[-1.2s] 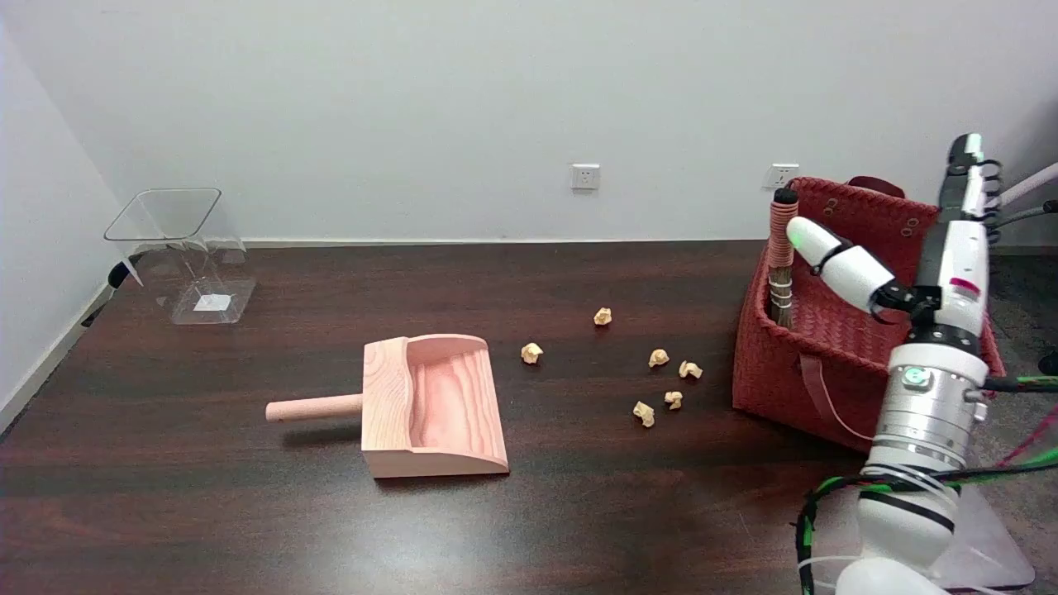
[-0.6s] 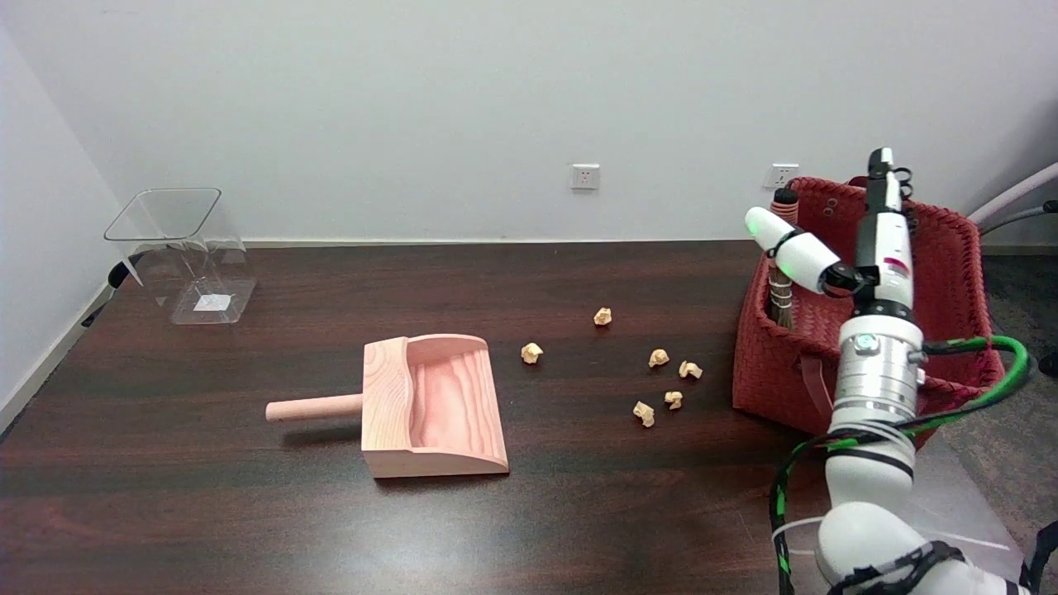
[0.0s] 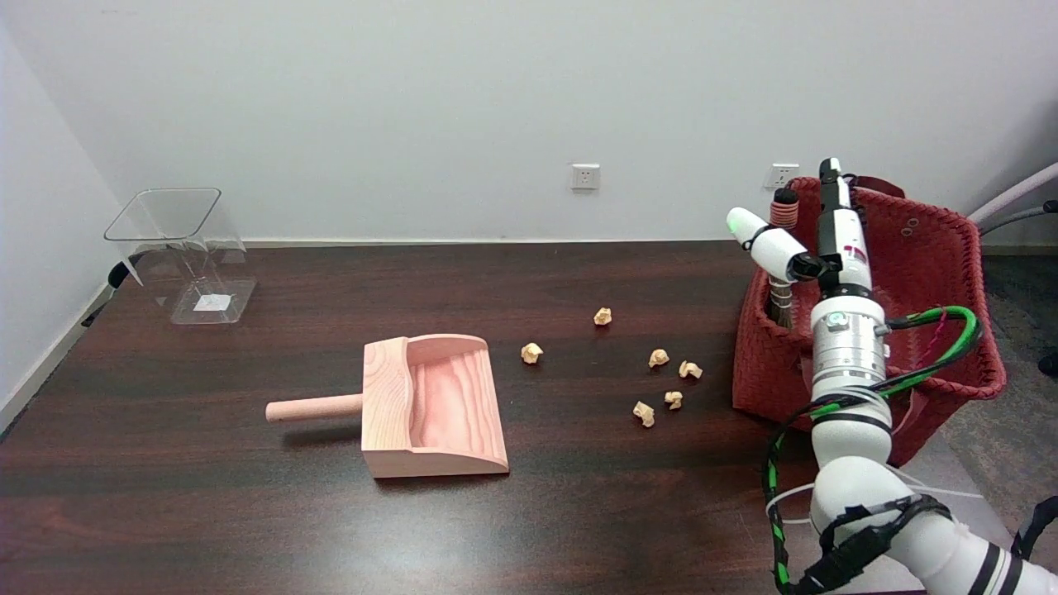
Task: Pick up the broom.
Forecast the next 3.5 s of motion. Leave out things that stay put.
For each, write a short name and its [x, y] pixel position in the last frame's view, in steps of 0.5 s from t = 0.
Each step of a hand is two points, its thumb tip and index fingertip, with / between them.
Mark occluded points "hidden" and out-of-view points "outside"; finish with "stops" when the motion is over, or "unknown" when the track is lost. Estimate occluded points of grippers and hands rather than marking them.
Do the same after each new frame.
small broom with pink wrapped handle: [780, 301] [787, 300] [793, 298] [801, 292] [814, 263] [793, 240] [738, 244] [691, 253]
white five-fingered robot hand: [734, 217]/[828, 162] [742, 208]/[811, 168] [749, 200]/[794, 174] [756, 183]/[780, 169] [758, 131]/[780, 119] [707, 85]/[727, 69] [628, 76]/[648, 57] [584, 94]/[603, 73]

